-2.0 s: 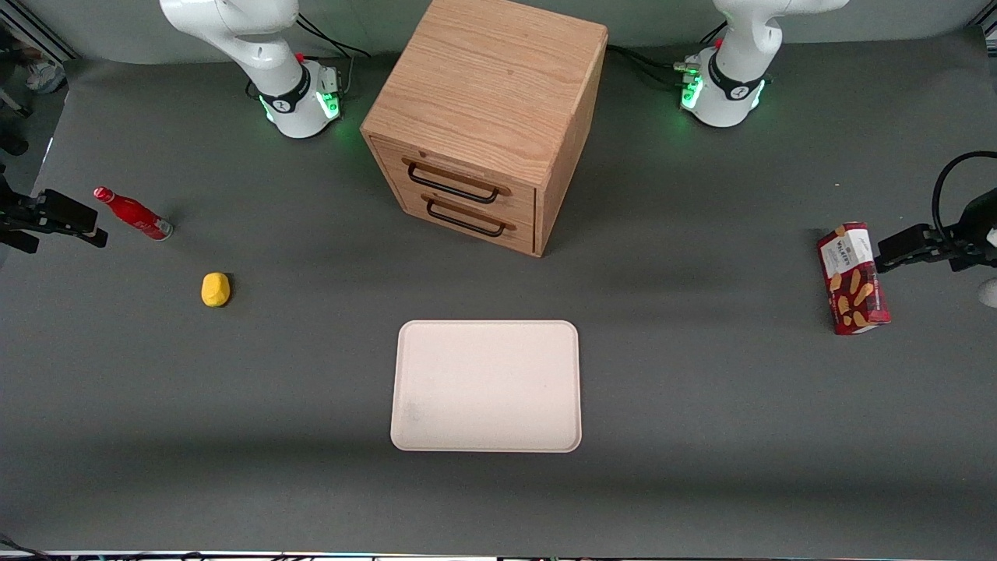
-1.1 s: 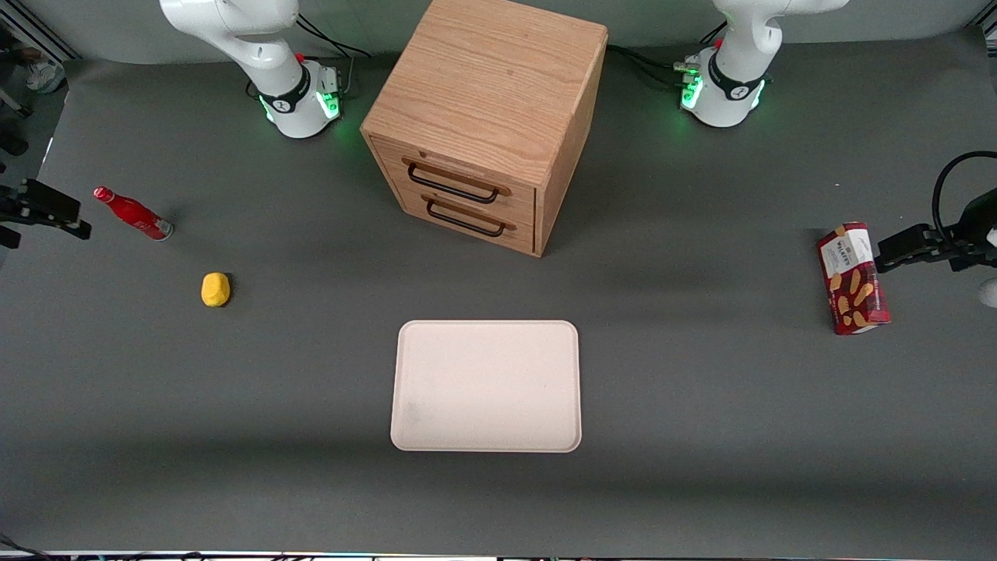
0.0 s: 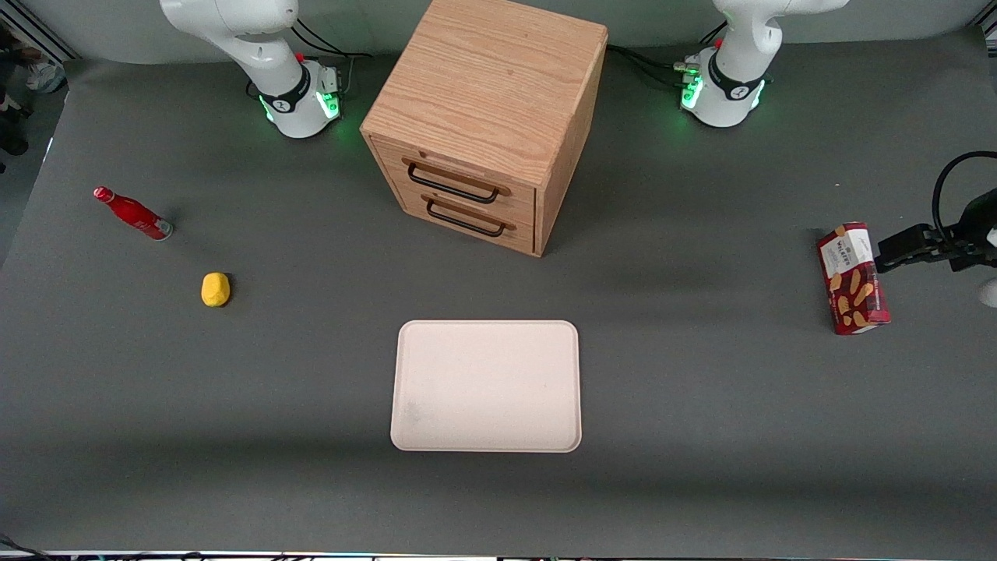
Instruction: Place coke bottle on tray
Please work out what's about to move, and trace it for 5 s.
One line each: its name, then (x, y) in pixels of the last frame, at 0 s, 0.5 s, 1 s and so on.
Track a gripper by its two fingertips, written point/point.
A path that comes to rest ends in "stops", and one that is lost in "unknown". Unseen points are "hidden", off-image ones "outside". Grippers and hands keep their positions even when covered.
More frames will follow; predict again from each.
red coke bottle: (135, 215) (135, 215) (135, 215) (135, 215) (135, 215) (135, 215) (135, 215) (135, 215) (131, 213) (101, 198) (42, 168)
gripper: outside/(17, 122) outside/(11, 111) outside/(25, 127) (9, 165)/(58, 159) (51, 189)/(96, 184) (73, 197)/(115, 194) (85, 198)/(125, 196) (101, 200)/(118, 199) (104, 200)/(117, 199) (65, 189)/(79, 187) outside

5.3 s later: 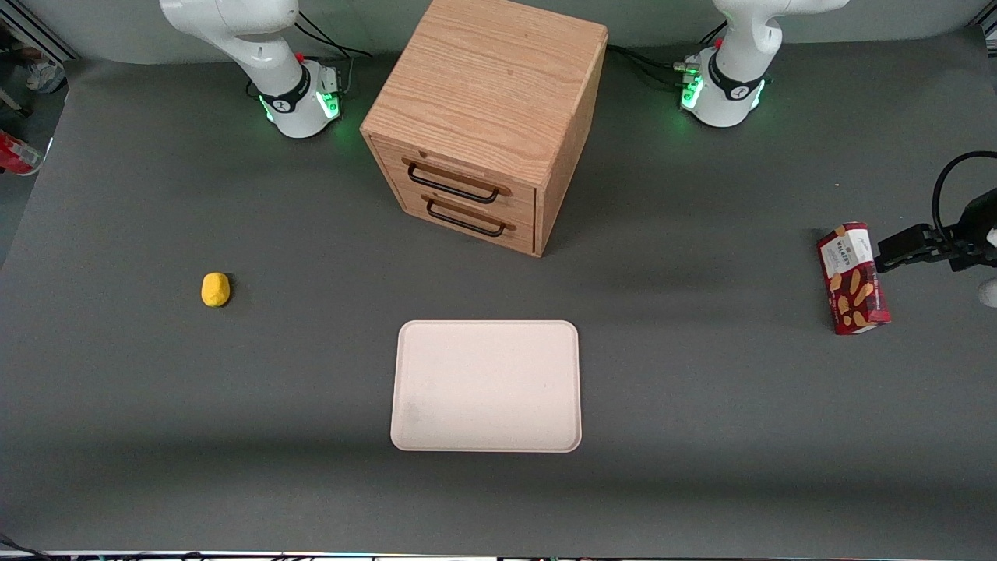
red coke bottle: (5, 150) (17, 183) (117, 242) (222, 262) (327, 279) (370, 297) (390, 340) (408, 365) stops
gripper: outside outside (57, 226)/(78, 220) (209, 266)/(229, 263) (314, 262)/(334, 264) (337, 275)/(356, 276) (359, 324)/(377, 326) (389, 354)/(406, 355) (391, 361)/(407, 363) stops

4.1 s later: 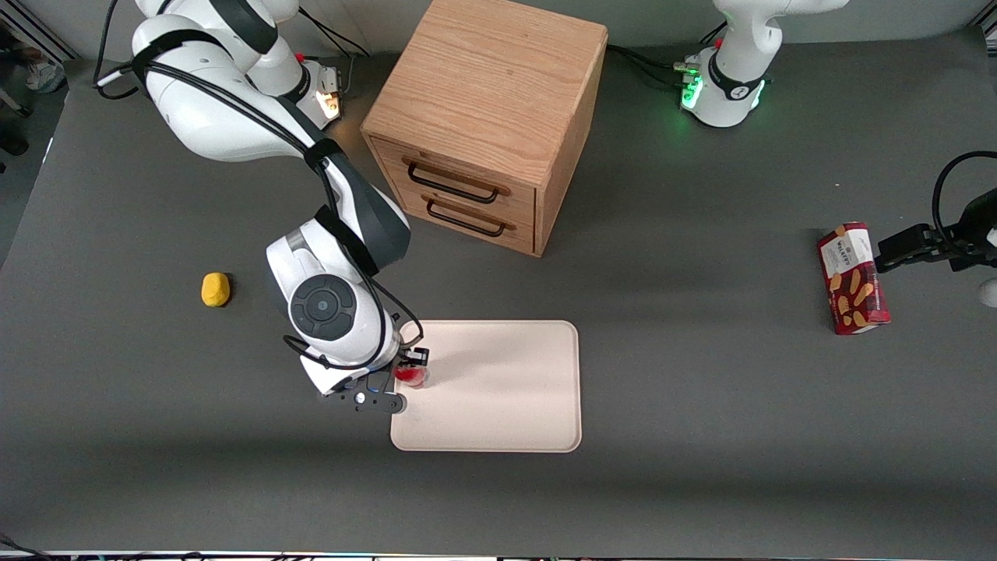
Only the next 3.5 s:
gripper: (391, 361)/(407, 363) (396, 363)/(411, 365) (391, 363)/(419, 367) (362, 339)/(414, 346) (291, 260)/(351, 268) (173, 208)/(240, 207) (77, 211)/(142, 207) (56, 215)/(121, 214)

